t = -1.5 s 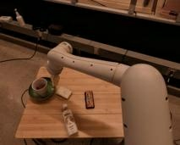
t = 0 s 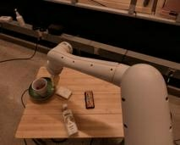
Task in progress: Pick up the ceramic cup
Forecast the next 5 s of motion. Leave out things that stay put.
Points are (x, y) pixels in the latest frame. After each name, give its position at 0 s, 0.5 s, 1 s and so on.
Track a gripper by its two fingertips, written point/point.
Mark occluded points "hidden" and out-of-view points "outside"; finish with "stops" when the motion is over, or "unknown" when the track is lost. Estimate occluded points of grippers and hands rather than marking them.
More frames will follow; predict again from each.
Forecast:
robot's right gripper: (55, 85)/(48, 68) (55, 85)/(48, 68) (55, 85)/(48, 68) (60, 84)/(49, 68) (58, 82)/(44, 67) (54, 86)/(34, 73) (55, 88)/(34, 77) (65, 92)/(44, 83) (64, 86)/(43, 78) (65, 86)/(46, 80) (64, 84)/(45, 80)

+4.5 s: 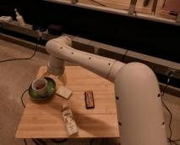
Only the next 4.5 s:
white ceramic cup: (40, 87) (40, 87) (40, 87) (40, 87) (40, 87) (40, 87) (40, 87) (46, 85) (39, 80) (39, 74)
robot's right gripper: (65, 86)/(46, 80) (64, 84)/(45, 80) (58, 83)/(38, 81) (57, 84)/(38, 82) (59, 87)/(40, 86) (63, 89)/(44, 87) (62, 90)/(48, 89) (54, 87)/(52, 86) (48, 80)/(47, 80) (49, 75)/(47, 75)

